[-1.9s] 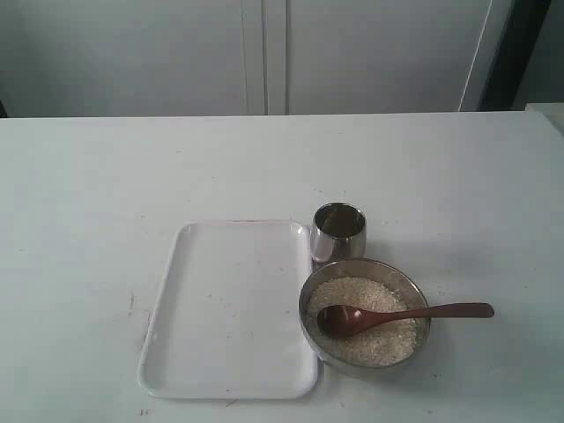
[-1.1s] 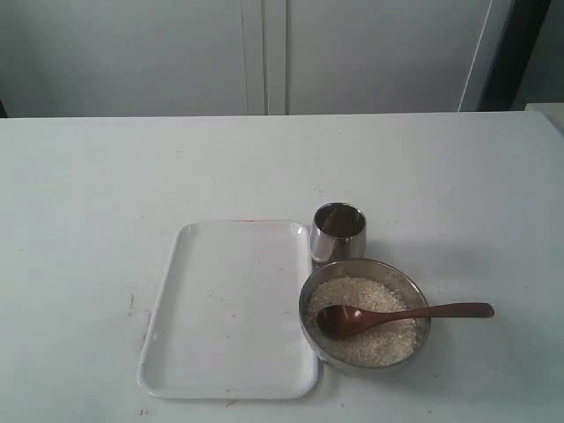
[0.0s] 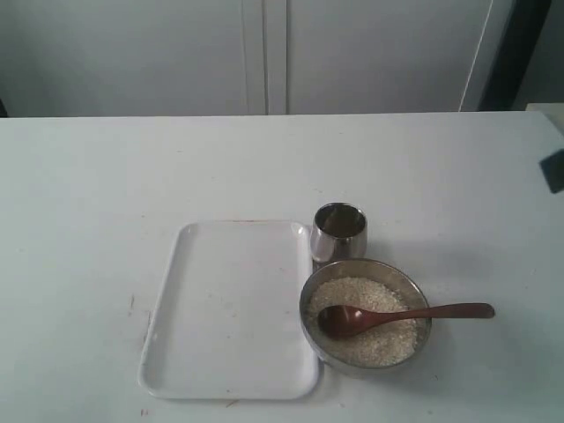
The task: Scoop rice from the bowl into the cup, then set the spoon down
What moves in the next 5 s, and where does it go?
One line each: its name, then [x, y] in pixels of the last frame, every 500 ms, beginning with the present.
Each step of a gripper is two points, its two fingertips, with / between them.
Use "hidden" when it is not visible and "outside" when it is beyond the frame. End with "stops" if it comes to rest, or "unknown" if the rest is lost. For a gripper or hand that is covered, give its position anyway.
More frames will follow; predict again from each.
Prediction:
brown wooden spoon: [402, 315] [402, 315] [402, 315] [402, 315] [402, 315] [402, 315] [402, 315] [402, 315] [402, 315] [405, 310] [409, 305]
robot's right gripper: outside [478, 198]/[478, 198] [497, 288]/[497, 288] [502, 333]/[503, 305] [484, 351]/[476, 288] [467, 357]/[454, 298] [464, 355]/[449, 300] [464, 334]/[452, 281] [454, 344]/[442, 293] [459, 345]/[452, 313] [475, 325]/[473, 306]

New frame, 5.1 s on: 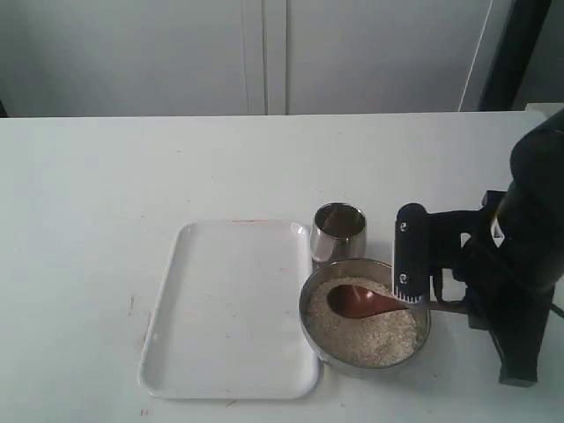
brown wooden spoon: [410, 304] [454, 254] [426, 289] [422, 279] [436, 286] hidden hidden hidden hidden hidden [388, 327]
robot's right gripper: [483, 326]/[481, 307] [527, 337]/[542, 319] [509, 342]/[518, 319] [504, 275]/[505, 252] [518, 267]/[512, 245] [501, 278]/[495, 258] [496, 284]/[490, 264] [473, 290]/[469, 270] [483, 294]/[479, 274] [463, 325]/[460, 303] [471, 347]/[471, 325]

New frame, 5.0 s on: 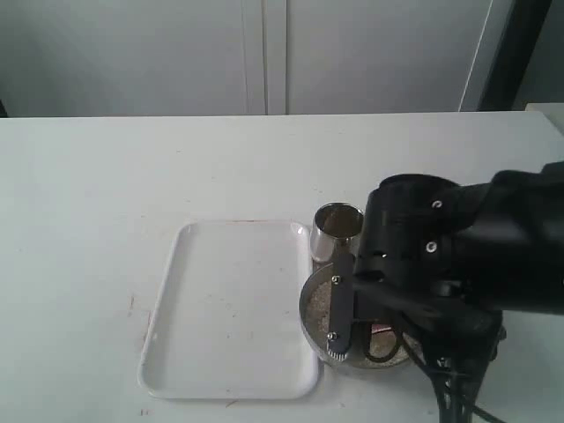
brown wooden spoon: [388, 327] [392, 313] [449, 311] [435, 276] [399, 209] [408, 188] [414, 213] [417, 206] [412, 208] [403, 194] [408, 178]
robot's right gripper: [471, 347]/[471, 325] [467, 355]/[472, 334] [527, 379]/[537, 358] [526, 376]/[541, 359] [427, 234]/[441, 223] [455, 221]/[465, 207] [448, 241]/[457, 226] [473, 235]/[480, 219] [460, 230]/[464, 214] [448, 198]/[448, 181] [468, 185]/[466, 167]

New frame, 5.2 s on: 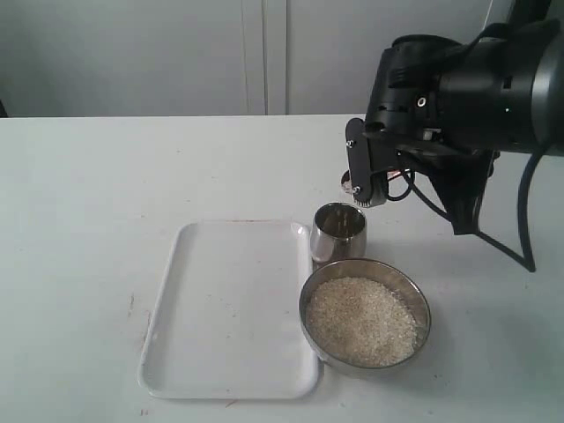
brown wooden spoon: [414, 171] [414, 168] [410, 165] hidden hidden hidden [360, 212] [330, 209] [251, 176] [224, 207] [228, 263]
robot's right gripper: [471, 171]/[468, 154] [470, 163]/[466, 146] [458, 159]/[453, 142] [472, 144]/[467, 127] [461, 140]/[456, 122] [447, 199]/[456, 182] [384, 269]/[405, 261] [351, 292]/[377, 289] [240, 216]/[263, 219] [208, 287]/[228, 285] [221, 310]/[240, 308]

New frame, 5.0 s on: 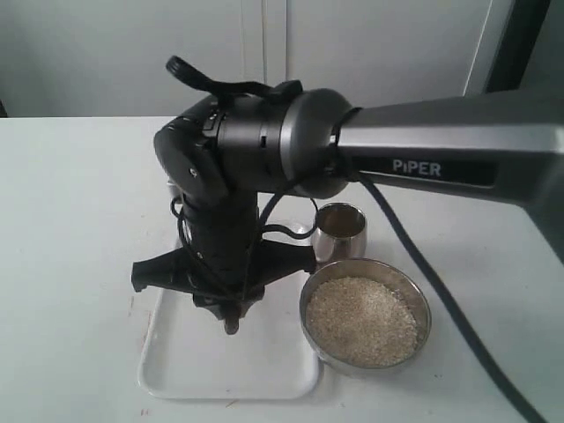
brown wooden spoon: [228, 263] [229, 284] [230, 294] [235, 295] [235, 305] [234, 311] stops
robot's right gripper: [221, 310]/[240, 308] [223, 326]/[241, 324] [227, 349]/[245, 347] [233, 342]/[250, 339] [218, 340]/[246, 336] [244, 305]/[271, 294] [365, 213]/[377, 205] outside outside outside outside

